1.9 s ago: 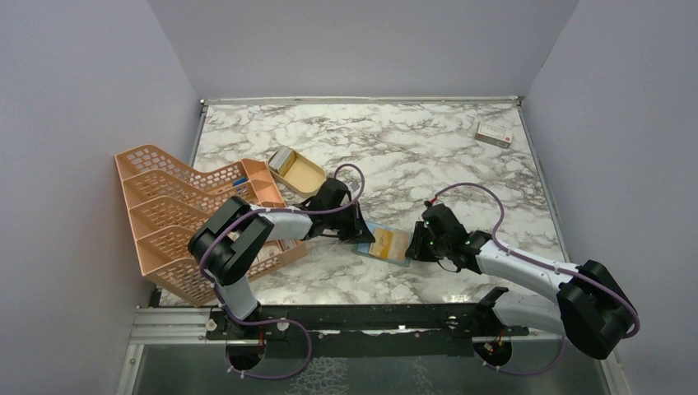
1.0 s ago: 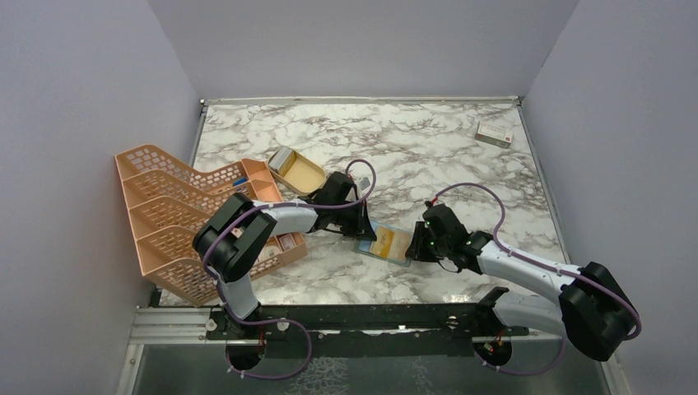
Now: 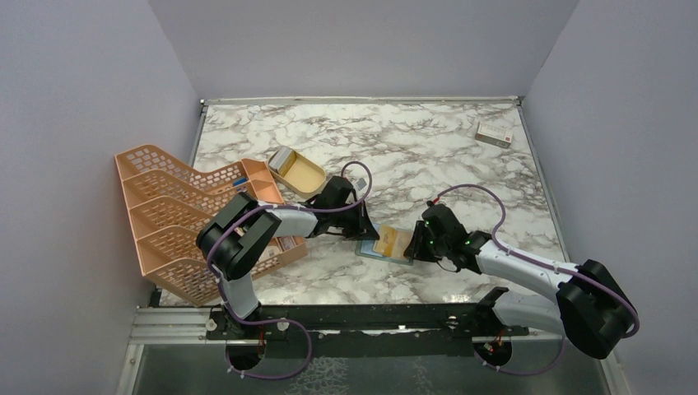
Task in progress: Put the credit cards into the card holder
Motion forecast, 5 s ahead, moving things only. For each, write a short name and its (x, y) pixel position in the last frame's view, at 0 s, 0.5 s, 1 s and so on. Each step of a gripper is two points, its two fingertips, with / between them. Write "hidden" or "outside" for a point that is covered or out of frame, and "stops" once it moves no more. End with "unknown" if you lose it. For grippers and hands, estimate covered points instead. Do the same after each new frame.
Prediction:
gold credit card: (386, 242) (389, 242) (392, 244) (396, 245) (397, 245) (397, 246) (398, 247) stops
robot's left gripper: (379, 237)/(379, 237) (380, 239)/(380, 239) (383, 240)/(383, 240) (384, 241)/(390, 241) (391, 246)/(395, 245) (388, 242)/(396, 241) (385, 240)/(396, 240) (391, 244)/(399, 243) (391, 243)/(405, 243) (373, 215)/(391, 219) (314, 169)/(334, 176)
robot's right gripper: (405, 253)/(411, 254) (405, 253)/(410, 254) (404, 253)/(410, 254) (408, 247)/(414, 248) (407, 252)/(414, 253) (409, 251)/(416, 251) (411, 251)/(418, 252) (408, 249)/(415, 250) (409, 246)/(419, 248) stops

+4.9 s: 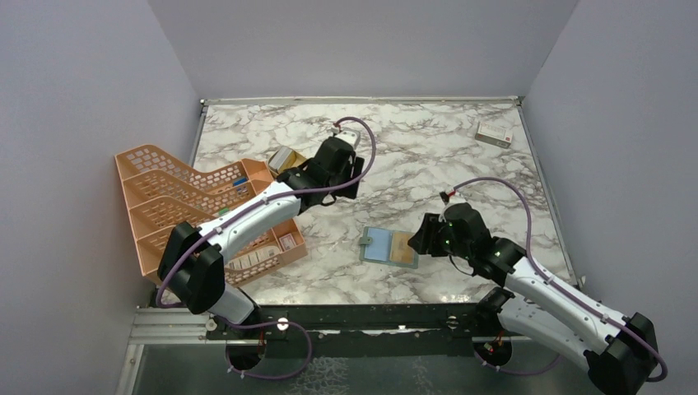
robot's left gripper: (335, 179)/(355, 185) (294, 159)/(315, 167) (285, 158)/(306, 168) (285, 158)/(305, 168) (287, 160)/(305, 171) (282, 158)/(297, 169) (277, 157)/(288, 167) (276, 155)/(284, 162) (277, 157)/(282, 161) (280, 159)/(280, 159) (288, 160)/(288, 160)
robot's right gripper: (410, 241)/(421, 241) (400, 242)/(421, 245) (392, 242)/(421, 248) (395, 245)/(417, 248) (393, 244)/(419, 248) (391, 237)/(417, 240) stops

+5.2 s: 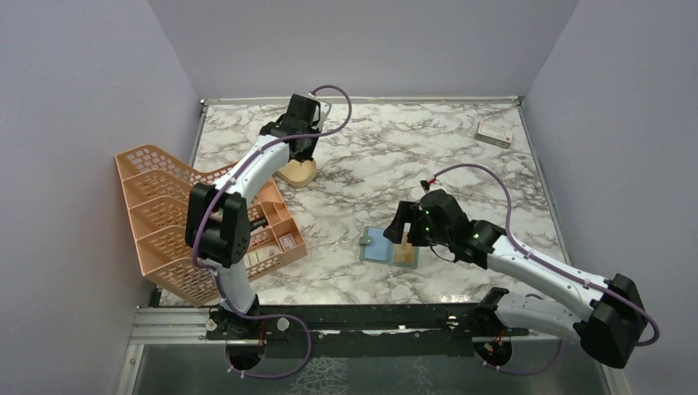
gold credit card: hidden (343, 174) (356, 206) (358, 214) (361, 222) (377, 225) (398, 228) (398, 235) (398, 240) stops
robot's left gripper: (304, 154)/(304, 154) (339, 176)/(339, 176) (348, 206)/(348, 206) (349, 217)/(349, 217) (348, 225)/(350, 223) (346, 232)/(351, 230) (357, 242)/(359, 242) (360, 247)/(360, 247) (363, 253)/(363, 253) stops
robot's right gripper: (385, 232)/(408, 234) (377, 224)/(387, 224) (373, 212)/(380, 214) (363, 212)/(371, 215) (366, 212)/(367, 213) (378, 221)/(379, 221) (403, 218)/(404, 218) (402, 226)/(403, 227) (402, 230)/(402, 230) (401, 232)/(403, 232) (403, 235)/(404, 236)

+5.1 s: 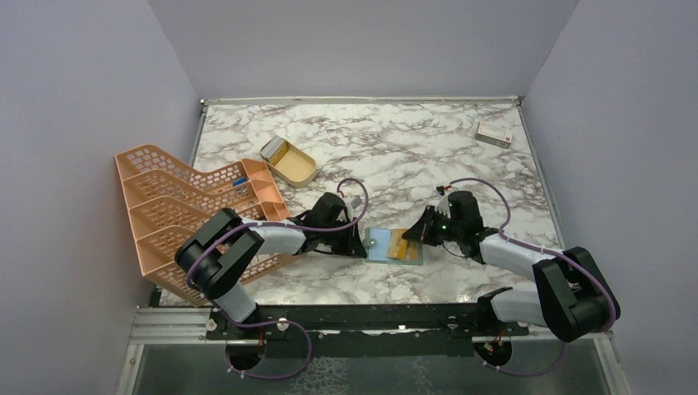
robot's right gripper: (404, 235)/(404, 236) (403, 238)/(404, 238) (400, 237)/(401, 238) (399, 237)/(400, 237) (399, 234)/(405, 236) (405, 234)/(413, 237) (393, 237)/(403, 240) (395, 239)/(405, 242) (388, 242)/(399, 245) stops

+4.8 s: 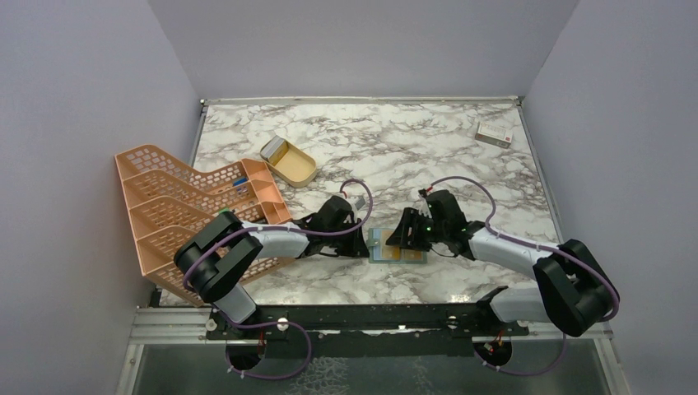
robot's left gripper: (369, 254)/(369, 254) (369, 254)/(369, 254) (366, 252)/(369, 252) (369, 248)/(377, 248) (372, 248)/(382, 247) (375, 248)/(384, 247) (375, 249)/(384, 248) (373, 250)/(384, 249) (376, 251)/(386, 249) (380, 249)/(390, 248) (388, 243)/(397, 242)

